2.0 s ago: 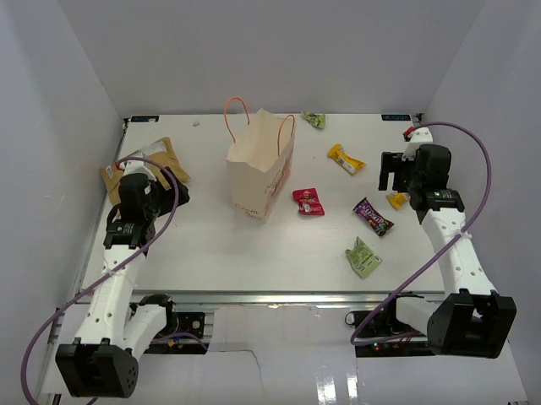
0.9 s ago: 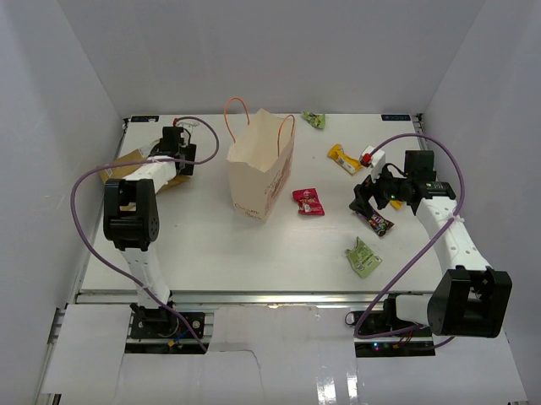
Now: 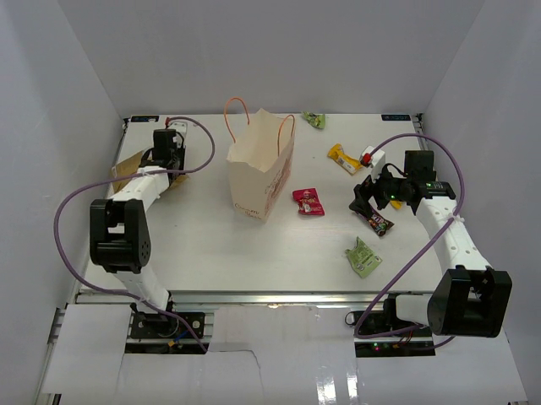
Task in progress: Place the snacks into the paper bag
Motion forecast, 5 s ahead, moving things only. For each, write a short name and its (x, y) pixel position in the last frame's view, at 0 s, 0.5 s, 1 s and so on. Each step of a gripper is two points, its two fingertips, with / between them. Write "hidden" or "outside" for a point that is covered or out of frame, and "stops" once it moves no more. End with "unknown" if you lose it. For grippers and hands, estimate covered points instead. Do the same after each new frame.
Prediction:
large brown chip bag: (149, 170) (159, 172) (165, 166) (190, 175) (203, 184) (205, 186) (205, 186) (203, 184) (199, 178) (193, 177) (196, 164)
paper bag with orange handles: (261, 165) (261, 165) (261, 165) (261, 165) (287, 170) (295, 172) stops
red snack packet: (309, 202) (309, 202) (309, 202) (309, 202) (319, 204) stops
robot's left gripper: (173, 166)/(174, 166) (176, 157)/(177, 157) (163, 146)/(164, 146) (162, 134)/(163, 133) (161, 125)/(163, 125) (215, 190)/(233, 189) (221, 192)/(240, 205) (222, 182)/(238, 201) (224, 181)/(228, 185) (216, 178)/(216, 178) (194, 155)/(194, 155)

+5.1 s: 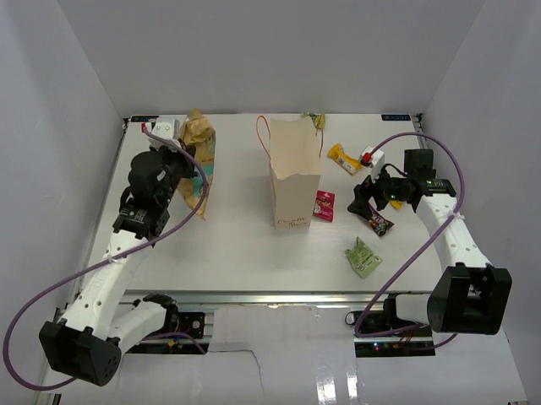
large brown chip bag: (196, 162) (219, 74) (275, 76) (291, 95) (302, 115) (301, 130) (292, 152) stops
paper bag with orange handles: (295, 172) (295, 172) (295, 172) (295, 172) (296, 172) (295, 169) (295, 162) (294, 162) (293, 162) stops
red snack packet: (322, 205) (322, 205) (322, 205) (322, 205) (322, 205) (323, 205) (324, 204) (324, 204) (324, 205) (325, 202) (337, 201)
robot's left gripper: (194, 146)/(194, 146) (207, 53)/(207, 53) (263, 54)/(263, 54) (279, 74)/(279, 74) (294, 96)/(294, 96) (288, 121)/(292, 123) (260, 99)/(282, 112) (225, 132)/(252, 139) (208, 216)/(230, 210) stops
robot's right gripper: (348, 208)/(362, 190) (348, 207)/(363, 189) (349, 208)/(364, 189) (349, 208)/(364, 189) (349, 209)/(364, 190) (348, 212)/(362, 194) (346, 214)/(359, 197) (330, 212)/(350, 206) (318, 209)/(337, 202) (313, 204)/(331, 201) (333, 204)/(334, 203)

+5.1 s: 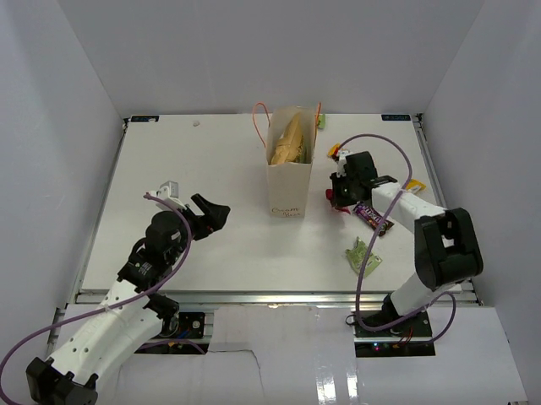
red snack packet: (338, 201) (343, 106) (282, 109) (275, 119) (273, 138) stops
purple candy packet: (373, 217) (373, 217) (373, 217) (373, 217) (373, 217) (373, 217) (373, 217) (373, 217) (373, 215) (368, 210) (352, 208)
robot's left gripper: (207, 216)/(228, 207) (212, 211)/(233, 205) (213, 210)/(233, 205) (213, 211)/(233, 205) (213, 211)/(233, 205) (212, 212)/(232, 207) (213, 220)/(233, 211) (222, 223)/(241, 215) (233, 233)/(250, 224) (237, 234)/(252, 225) (277, 224)/(292, 218)
robot's right gripper: (334, 201)/(335, 201) (339, 111)/(341, 109) (279, 125)/(280, 122) (277, 129)/(281, 123) (273, 130)/(282, 117) (287, 121)/(297, 100) (350, 163)/(363, 154) (360, 226)/(375, 220) (369, 225)/(383, 214) (373, 216)/(373, 215) (350, 211)/(350, 210)

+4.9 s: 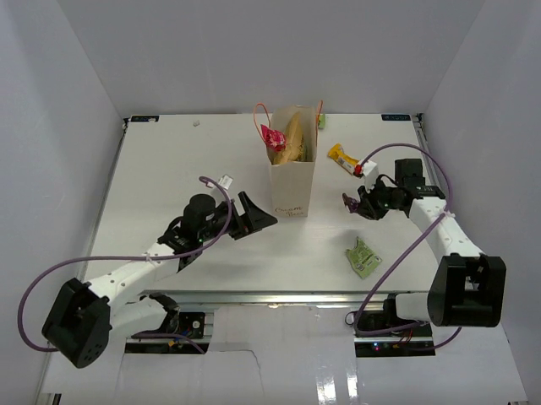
purple candy packet: (358, 205) (339, 217) (323, 224) (310, 223) (297, 177) (295, 130) (305, 139) hidden hidden hidden hidden
light green snack packet: (363, 258) (363, 258) (363, 258) (363, 258) (363, 258) (363, 258) (363, 258) (363, 258) (363, 259) (364, 258) (353, 251)
robot's left gripper: (262, 227)/(276, 220) (301, 220)/(317, 213) (308, 222)/(316, 218) (309, 220)/(309, 220) (290, 179)/(290, 179) (286, 111)/(286, 111) (296, 128)/(304, 131) (287, 122)/(305, 127) (246, 191)/(262, 196) (253, 222)/(265, 220) (281, 242)/(294, 240)
robot's right gripper: (358, 210)/(359, 209) (330, 226)/(331, 225) (322, 226)/(323, 225) (317, 233)/(322, 215) (339, 215)/(348, 193) (347, 219)/(357, 200) (347, 224)/(356, 205) (348, 228)/(360, 215) (354, 243)/(368, 233) (355, 250)/(361, 245) (349, 245)/(350, 244)

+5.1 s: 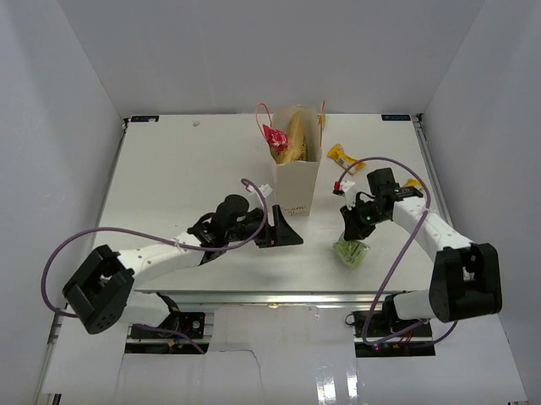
light green snack packet: (351, 250) (335, 235) (323, 229) (311, 190) (310, 131) (308, 141) hidden hidden hidden hidden hidden
yellow snack bar: (406, 193) (406, 193) (406, 193) hidden (406, 193) (406, 193) (406, 193) (406, 193) (406, 195) (363, 209) (326, 227)
robot's left gripper: (289, 242)/(302, 240) (316, 231)/(329, 230) (319, 229)/(322, 229) (305, 200)/(308, 201) (300, 110)/(304, 110) (296, 128)/(314, 130) (274, 126)/(298, 130) (233, 208)/(255, 206) (254, 214)/(270, 209) (282, 215)/(296, 211) (299, 217)/(312, 214)
robot's right gripper: (346, 237)/(346, 237) (327, 219)/(328, 218) (323, 219)/(329, 210) (340, 204)/(352, 185) (355, 197)/(372, 179) (363, 189)/(383, 175) (376, 193)/(398, 189) (403, 188)/(425, 192) (401, 195)/(404, 196) (365, 204)/(365, 203) (320, 237)/(320, 236)

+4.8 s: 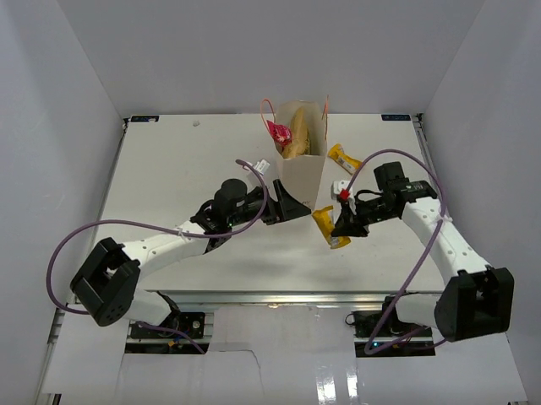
yellow snack bar: (330, 227) (319, 228) (303, 201) (297, 129) (306, 122) hidden hidden hidden hidden hidden hidden
yellow snack bar: (347, 159) (347, 159) (347, 159) (347, 159) (347, 159) (347, 159) (347, 159) (354, 176) (349, 214) (336, 235) (332, 230)
robot's left gripper: (296, 213)/(310, 211) (306, 215)/(310, 214) (304, 207)/(305, 207) (288, 105)/(289, 105) (303, 106)/(304, 106) (299, 102)/(318, 102) (251, 144)/(272, 148) (248, 195)/(264, 189) (293, 215)/(310, 212) (307, 222)/(322, 220) (317, 227)/(322, 226)
robot's right gripper: (332, 233)/(332, 231) (316, 235)/(316, 233) (318, 237)/(317, 213) (348, 200)/(358, 176) (352, 190)/(367, 171) (346, 171)/(362, 162) (334, 160)/(346, 148) (347, 174)/(349, 172) (342, 211)/(343, 208) (325, 232)/(326, 228) (321, 229)/(322, 225)

